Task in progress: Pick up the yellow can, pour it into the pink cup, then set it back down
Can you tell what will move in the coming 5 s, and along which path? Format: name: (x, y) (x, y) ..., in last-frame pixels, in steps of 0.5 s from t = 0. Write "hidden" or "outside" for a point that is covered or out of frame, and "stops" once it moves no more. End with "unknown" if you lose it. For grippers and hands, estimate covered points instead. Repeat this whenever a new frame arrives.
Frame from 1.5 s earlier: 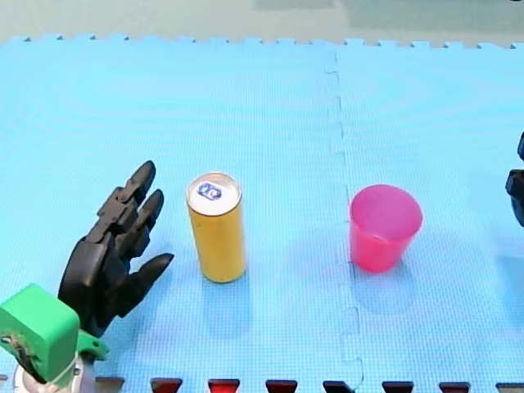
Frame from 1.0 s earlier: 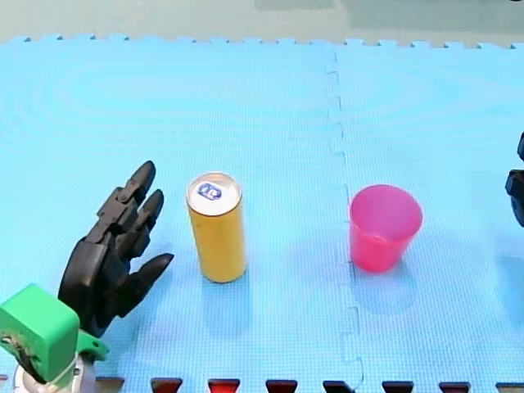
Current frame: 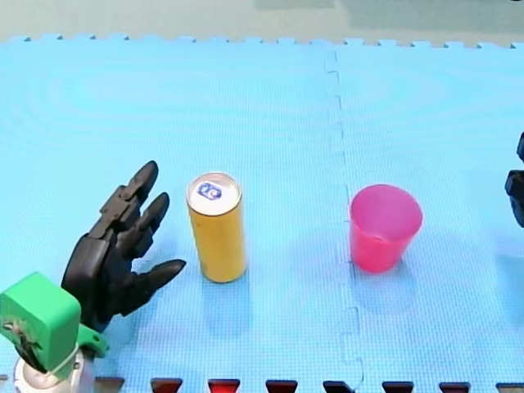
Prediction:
yellow can: (218, 228) (218, 228) (218, 228) (221, 228) (230, 228) (232, 228) (232, 228) (233, 227) (236, 220) (234, 213) (225, 201)
robot's left hand: (172, 225) (184, 230) (208, 228) (229, 231) (238, 232) (240, 231) (244, 221) (245, 219) (254, 227) (254, 224) (246, 215)
robot's right hand: (514, 190) (515, 190) (515, 189) (518, 190) (520, 192) stops

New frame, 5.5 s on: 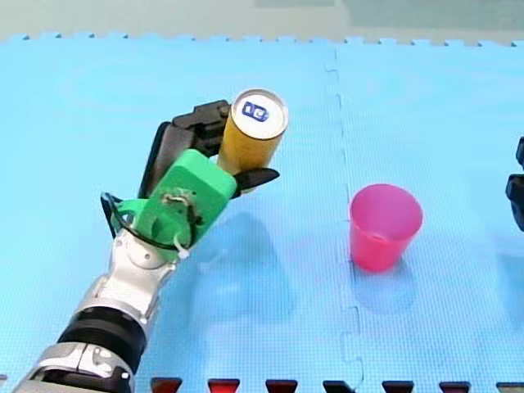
yellow can: (251, 141) (260, 120) (277, 125) (311, 121) (319, 114) (313, 113) (309, 108) (317, 111) (326, 112) (331, 111) (327, 110)
robot's left hand: (261, 155) (266, 136) (273, 137) (301, 124) (308, 116) (293, 116) (287, 110) (295, 112) (304, 112) (309, 111) (302, 108)
robot's right hand: (513, 195) (508, 197) (504, 198) (494, 196) (492, 196) (492, 195) (492, 195) (494, 194) (491, 196) stops

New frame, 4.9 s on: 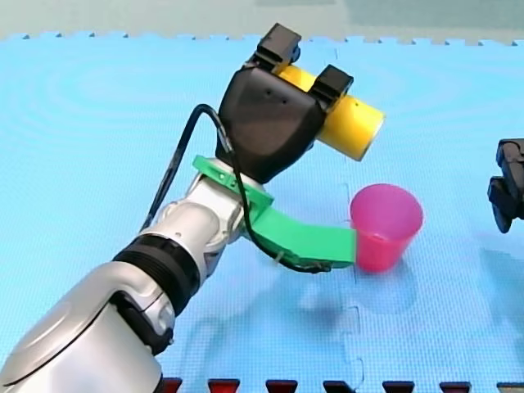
yellow can: (327, 110) (326, 109) (325, 111) (315, 106) (299, 114) (290, 142) (264, 161) (222, 172) (198, 185) (213, 198) (223, 204)
robot's left hand: (302, 108) (303, 107) (303, 110) (289, 108) (293, 119) (308, 158) (242, 168) (217, 182) (218, 191) (235, 208) (245, 212)
robot's right hand: (491, 197) (493, 197) (494, 197) (494, 198) (496, 198) (495, 198) (499, 199) (509, 203) (510, 207) (513, 208) (519, 206)

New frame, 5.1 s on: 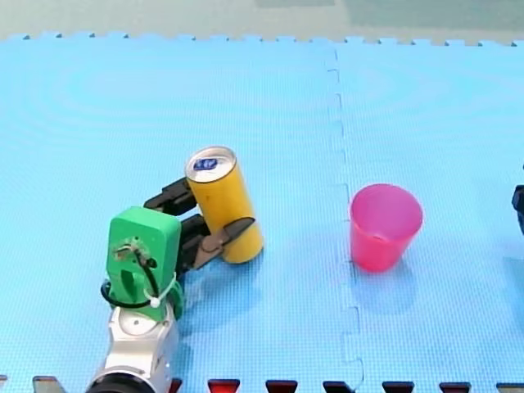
yellow can: (225, 205) (230, 213) (232, 217) stops
robot's left hand: (246, 213) (250, 222) (251, 228) (251, 229) (246, 226) (245, 221) (234, 210) (190, 203) (157, 216) (153, 222) (153, 219)

